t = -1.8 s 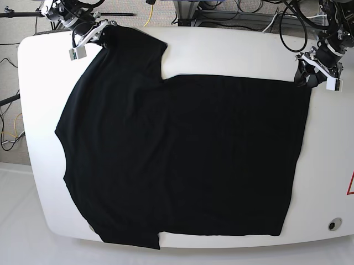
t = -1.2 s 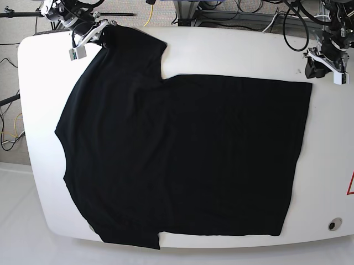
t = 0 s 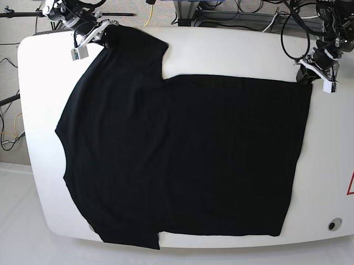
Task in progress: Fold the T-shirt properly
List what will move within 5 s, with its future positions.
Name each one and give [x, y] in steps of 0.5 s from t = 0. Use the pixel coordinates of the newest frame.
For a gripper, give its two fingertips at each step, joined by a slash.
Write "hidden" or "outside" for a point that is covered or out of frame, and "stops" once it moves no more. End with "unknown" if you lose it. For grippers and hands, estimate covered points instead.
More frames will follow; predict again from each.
robot's left gripper: [303, 87]/[300, 87] [313, 92]/[294, 92] [302, 91]/[300, 91] [312, 93]/[299, 93] [310, 90]/[298, 91] [301, 88]/[300, 88] [306, 89]/[296, 90] [303, 89]/[297, 89] [304, 91]/[299, 91] [308, 88]/[299, 87] [310, 89]/[299, 89]

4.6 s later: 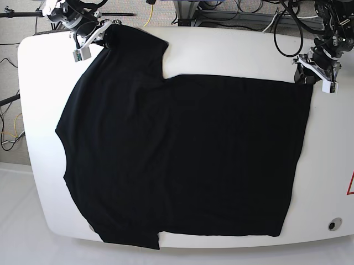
robot's left gripper: [308, 88]/[299, 87] [312, 89]/[301, 89] [319, 91]/[308, 90] [318, 91]/[307, 90] [310, 88]/[309, 88] [308, 87]/[307, 87] [308, 87]/[308, 87] [314, 96]/[313, 96] [323, 98]/[310, 98] [322, 94]/[309, 94] [317, 95]/[307, 95]

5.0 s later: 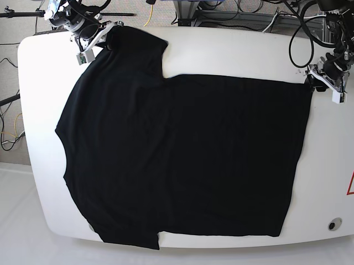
black T-shirt: [176, 148] [176, 148] [176, 148] [176, 148] [176, 146] [177, 142] [179, 134] [180, 131] [181, 129] [182, 132] [182, 139]
robot's left gripper: [317, 95]/[307, 95] [313, 95]/[306, 95] [308, 95]/[307, 95] [307, 93]/[306, 93] [307, 91]/[306, 91] [312, 86]/[312, 86] [319, 77]/[319, 77] [319, 76]/[319, 76] [319, 69]/[318, 69] [320, 64]/[320, 64] [322, 95]/[322, 95]
robot's right gripper: [117, 48]/[116, 48] [117, 48]/[116, 48] [117, 48]/[116, 48] [116, 47]/[116, 47] [112, 44]/[111, 45] [104, 47]/[103, 47] [89, 45]/[88, 45] [94, 45]/[93, 45] [94, 40]/[93, 40] [94, 32]/[94, 32] [88, 71]/[87, 71]

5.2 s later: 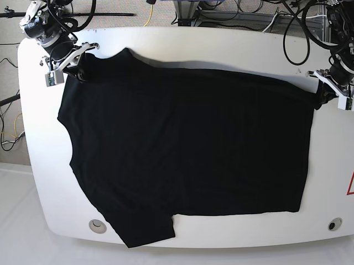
black T-shirt: [182, 141] [182, 148] [183, 153] [184, 156] [185, 158] stops
robot's left gripper: [321, 107]/[321, 107] [329, 126]/[329, 126] [330, 138]/[330, 138] [325, 141]/[324, 141] [322, 152]/[321, 152] [323, 153]/[322, 153] [323, 156]/[323, 156] [328, 155]/[317, 157] [340, 161]/[324, 163] [343, 160]/[328, 161] [325, 138]/[305, 132]
robot's right gripper: [87, 80]/[87, 80] [87, 90]/[86, 90] [98, 105]/[97, 106] [97, 123]/[96, 123] [99, 132]/[98, 132] [97, 137]/[96, 137] [98, 140]/[97, 140] [104, 138]/[92, 139] [102, 138]/[83, 140] [97, 129]/[77, 132] [83, 108]/[62, 111]

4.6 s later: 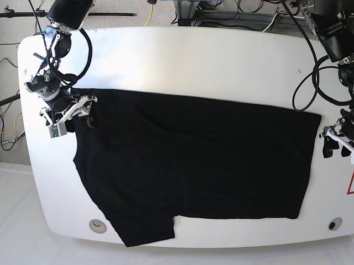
robot's left gripper: [342, 157]/[327, 158] [320, 136]/[300, 127] [323, 135]/[303, 126] [321, 135]/[301, 126] [320, 129]/[301, 121] [321, 125]/[302, 118] [322, 123]/[303, 117] [332, 128]/[312, 125] [325, 125]/[308, 122] [314, 122]/[314, 122] [317, 122]/[314, 121]
robot's right gripper: [95, 127]/[76, 130] [82, 106]/[61, 110] [80, 102]/[59, 104] [83, 101]/[64, 102] [84, 102]/[66, 103] [77, 103]/[76, 103] [79, 103]/[77, 103] [79, 103]/[77, 103] [79, 103]/[78, 103] [79, 103]/[78, 103] [81, 99]/[79, 99]

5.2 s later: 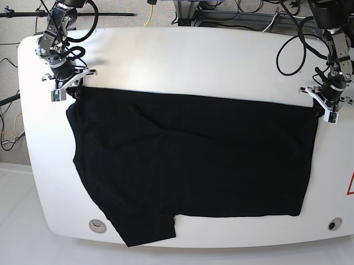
black T-shirt: [186, 157] [186, 138] [187, 123] [189, 115] stops
robot's left gripper: [317, 120]/[315, 119] [306, 89]/[305, 89] [308, 70]/[308, 69] [307, 58]/[306, 58] [306, 63]/[305, 63] [308, 57]/[306, 56] [314, 59]/[301, 54] [317, 64]/[306, 60] [323, 81]/[309, 75] [322, 83]/[312, 79] [315, 80]/[315, 80]
robot's right gripper: [82, 96]/[81, 96] [87, 67]/[85, 67] [86, 52]/[85, 53] [85, 47]/[83, 47] [84, 47]/[83, 48] [84, 47]/[82, 47] [83, 48]/[79, 49] [81, 50]/[77, 51] [84, 51]/[70, 54] [81, 53]/[72, 55] [79, 56]/[78, 57]

